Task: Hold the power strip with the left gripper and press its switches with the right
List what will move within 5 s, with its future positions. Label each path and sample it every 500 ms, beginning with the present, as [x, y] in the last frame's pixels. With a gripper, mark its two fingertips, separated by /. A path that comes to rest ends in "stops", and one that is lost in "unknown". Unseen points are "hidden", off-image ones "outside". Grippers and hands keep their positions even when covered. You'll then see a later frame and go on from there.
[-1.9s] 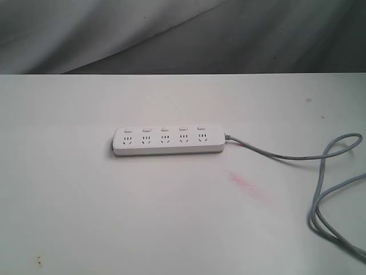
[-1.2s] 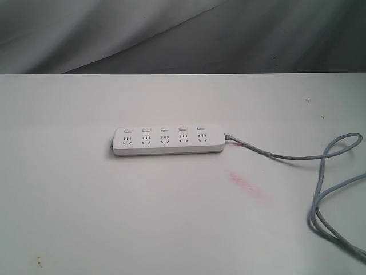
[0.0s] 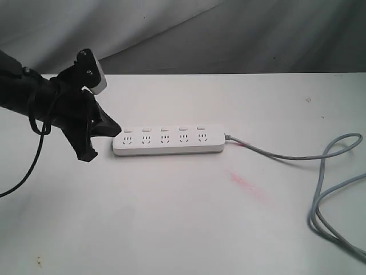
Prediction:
robot's left gripper: [119, 131]/[119, 131] [117, 124]/[118, 126] [115, 113]/[121, 143] [109, 105]/[122, 137] [119, 107]/[126, 137] [121, 118]/[123, 149] [122, 128]/[123, 158] stops

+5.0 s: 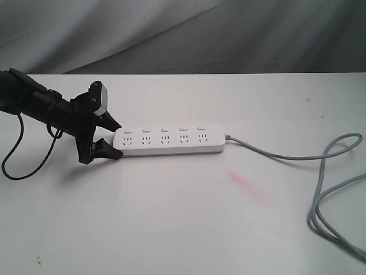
robot's right gripper: outside outside outside [363, 97]/[363, 97] [202, 62]/[202, 62] [146, 99]/[147, 96] [117, 94]/[125, 80] [122, 114]/[129, 100] [124, 122]/[132, 109] [122, 123]/[129, 110] [124, 125]/[131, 112]

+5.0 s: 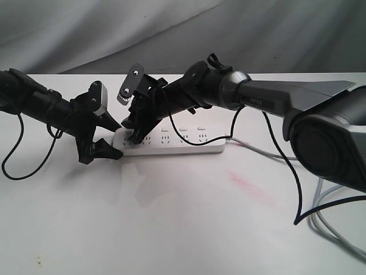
robot's right gripper: [124, 125]/[131, 111] [125, 127]/[131, 113] [126, 127]/[132, 114] [126, 131]/[132, 117] [126, 133]/[132, 119] [119, 109]/[126, 95] [139, 120]/[144, 105] [141, 119]/[145, 105] [142, 125]/[147, 111] stops

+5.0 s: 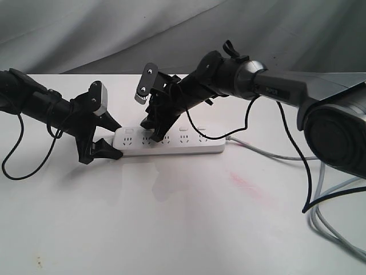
robot's right gripper: [143, 125]/[148, 112] [143, 129]/[148, 115] [145, 132]/[149, 118] [142, 131]/[147, 118] [149, 111]/[153, 97] [160, 123]/[163, 110] [161, 126]/[165, 112] [159, 127]/[164, 114] [159, 127]/[164, 114] [164, 129]/[168, 116] [164, 130]/[168, 117]

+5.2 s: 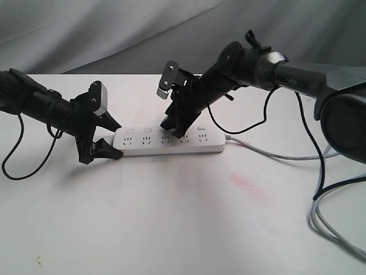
robot's right gripper: [164, 131]/[169, 118] [164, 131]/[169, 119] [168, 121]/[171, 107] [180, 120]/[183, 107] [180, 119]/[184, 106] [178, 126]/[183, 113] [178, 128]/[182, 116] [184, 127]/[189, 115] [182, 128]/[187, 116] [182, 134]/[187, 122] [181, 123]/[186, 111]

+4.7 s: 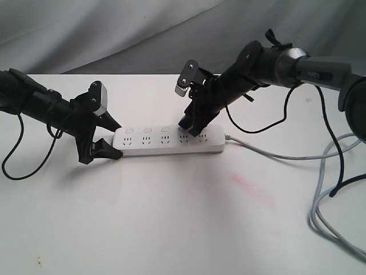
robot's right gripper: [182, 132]/[187, 120] [182, 119]/[188, 106] [197, 118]/[202, 106] [199, 123]/[205, 110] [198, 126]/[203, 114] [197, 129]/[203, 117] [202, 130]/[207, 118] [200, 132]/[206, 119] [197, 128]/[204, 114] [203, 81]/[211, 65] [263, 83]/[270, 74]

